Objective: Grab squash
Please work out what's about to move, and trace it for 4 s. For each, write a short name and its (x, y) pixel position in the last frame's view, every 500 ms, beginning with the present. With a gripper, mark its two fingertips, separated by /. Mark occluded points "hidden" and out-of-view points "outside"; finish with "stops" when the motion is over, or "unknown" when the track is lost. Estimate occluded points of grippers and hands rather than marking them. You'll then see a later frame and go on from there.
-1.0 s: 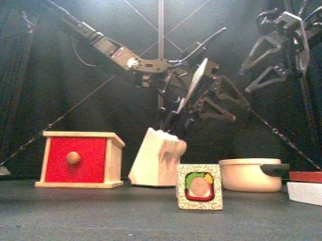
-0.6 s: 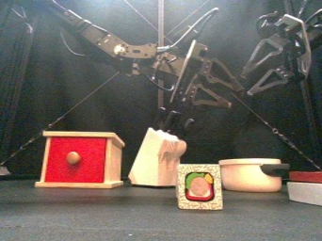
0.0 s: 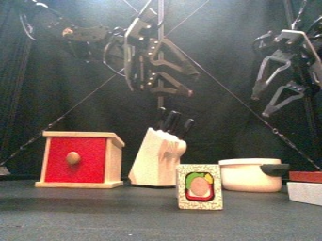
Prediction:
left gripper: (199, 75)/(192, 94) (155, 65)/(153, 82) (124, 61)/(124, 78) (120, 61)/(120, 78) (120, 64)/(119, 80) (119, 65)/(118, 81) (119, 65)/(118, 81) (116, 65)/(116, 81) (115, 64)/(114, 80)
right gripper: (254, 98)/(264, 115) (240, 98)/(258, 115) (230, 124)/(253, 137) (229, 149)/(255, 159) (231, 163)/(262, 170) (228, 170)/(261, 176) (230, 174)/(261, 180) (232, 175)/(259, 180) (231, 174)/(257, 179)

